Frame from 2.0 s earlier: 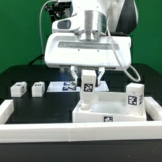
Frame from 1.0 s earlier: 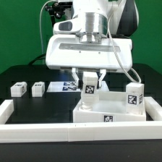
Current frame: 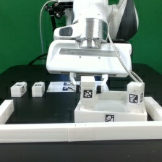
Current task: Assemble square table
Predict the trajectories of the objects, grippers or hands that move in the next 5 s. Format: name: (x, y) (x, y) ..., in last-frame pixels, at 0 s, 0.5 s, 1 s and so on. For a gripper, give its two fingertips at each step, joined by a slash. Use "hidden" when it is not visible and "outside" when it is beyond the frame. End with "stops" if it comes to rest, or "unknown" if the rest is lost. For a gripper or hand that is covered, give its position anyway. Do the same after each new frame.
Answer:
gripper: (82, 92)/(94, 93) (74, 92)/(101, 93) (74, 91)/(101, 92) (69, 81)/(97, 82) (74, 85)/(103, 83) (70, 88)/(99, 86) (70, 88)/(98, 86) (69, 90)/(95, 88) (79, 90)/(92, 89) (79, 90)/(92, 90) (82, 89)/(94, 91)

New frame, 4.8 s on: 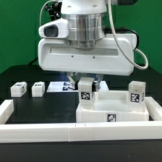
white table leg: (86, 95) (90, 96) (93, 96) (95, 96) stops
white square tabletop: (112, 108) (115, 108) (117, 108) stops
white table leg: (137, 98) (140, 97) (142, 97) stops
gripper: (80, 89)/(92, 90) (86, 88)/(96, 91) (89, 88)/(94, 92) (93, 88)/(95, 92) (89, 87)/(99, 96) (82, 89)/(105, 94) (81, 90)/(109, 92) (80, 89)/(109, 88) (89, 89)/(102, 89) (89, 89)/(102, 89) (90, 89)/(100, 91)

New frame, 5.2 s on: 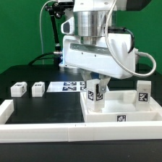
gripper: (91, 89)/(99, 91) (93, 88)/(97, 92) (97, 89)/(95, 92) (96, 87)/(98, 94) (92, 88)/(108, 94) (86, 89)/(112, 91) (84, 89)/(112, 89) (90, 90)/(103, 90) (90, 90)/(102, 91) (93, 90)/(102, 92) (95, 89)/(101, 92)

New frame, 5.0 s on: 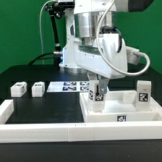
gripper: (95, 89)/(101, 92) (99, 90)/(97, 93) (98, 89)/(96, 94) (92, 90)/(103, 94) (88, 91)/(111, 94) (84, 91)/(112, 93) (91, 92)/(104, 93) (91, 92)/(103, 93) (93, 92)/(100, 94) (95, 92)/(98, 94) (99, 92)/(96, 94)

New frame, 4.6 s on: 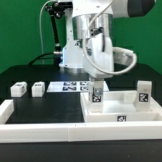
gripper: (95, 92)/(98, 94) (100, 92)/(95, 94) (100, 92)/(95, 96) (94, 92)/(100, 96) (88, 92)/(108, 95) (85, 93)/(112, 94) (85, 93)/(106, 94) (89, 93)/(101, 94) (89, 93)/(99, 94) (91, 93)/(96, 94) (92, 92)/(94, 94)

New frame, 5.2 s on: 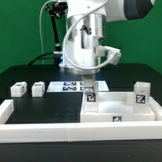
white table leg: (142, 99) (141, 99) (141, 98) (141, 98) (141, 98) (141, 98) (141, 98) (141, 97) (142, 96) stops
gripper: (91, 93)/(90, 94) (93, 92)/(87, 93) (95, 92)/(86, 94) (90, 92)/(89, 93) (86, 93)/(98, 94) (82, 93)/(105, 95) (78, 93)/(105, 94) (83, 93)/(99, 94) (85, 93)/(97, 94) (87, 93)/(95, 93) (90, 92)/(93, 93)

